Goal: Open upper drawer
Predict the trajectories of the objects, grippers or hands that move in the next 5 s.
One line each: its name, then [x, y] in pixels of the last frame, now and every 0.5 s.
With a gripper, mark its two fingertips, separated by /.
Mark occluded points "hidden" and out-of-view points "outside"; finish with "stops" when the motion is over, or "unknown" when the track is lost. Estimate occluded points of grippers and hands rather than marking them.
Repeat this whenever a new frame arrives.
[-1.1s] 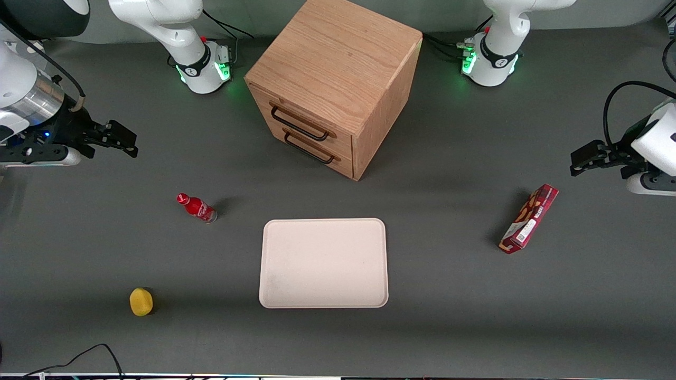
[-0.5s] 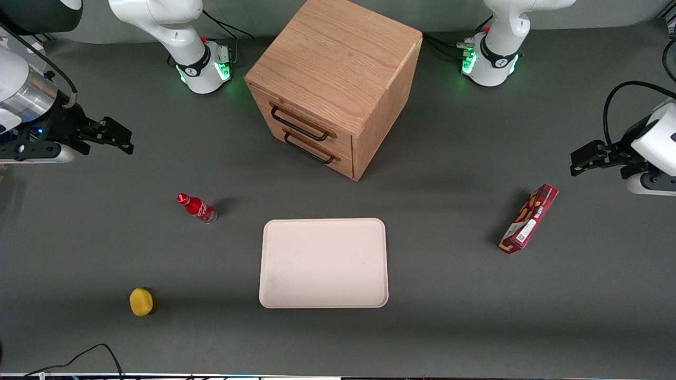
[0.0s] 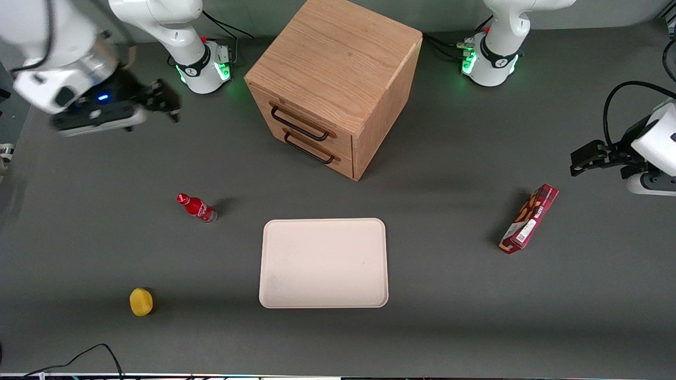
upper wooden drawer with black handle: [324, 91] [324, 91] [324, 91] [324, 91] [324, 91] [324, 91] [316, 103] [306, 118] [298, 130] [291, 138] [285, 146]
gripper: [133, 128]/[175, 120] [217, 111]/[250, 85] [261, 141]/[282, 111] [283, 147]/[301, 119] [286, 149]/[302, 121] [285, 153]/[302, 126] [273, 164]/[290, 137] [264, 182]/[281, 155] [250, 201]/[266, 173] [235, 216]/[250, 186] [213, 222]/[230, 190]

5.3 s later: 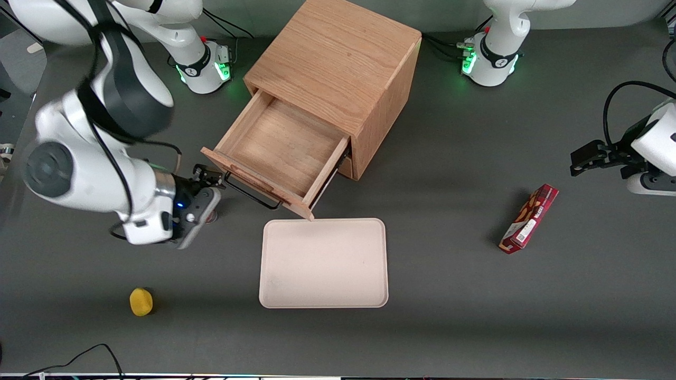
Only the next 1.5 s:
gripper: [200, 220]/[223, 188] [148, 170]/[189, 155] [109, 159]/[148, 162] [107, 156]/[143, 162]

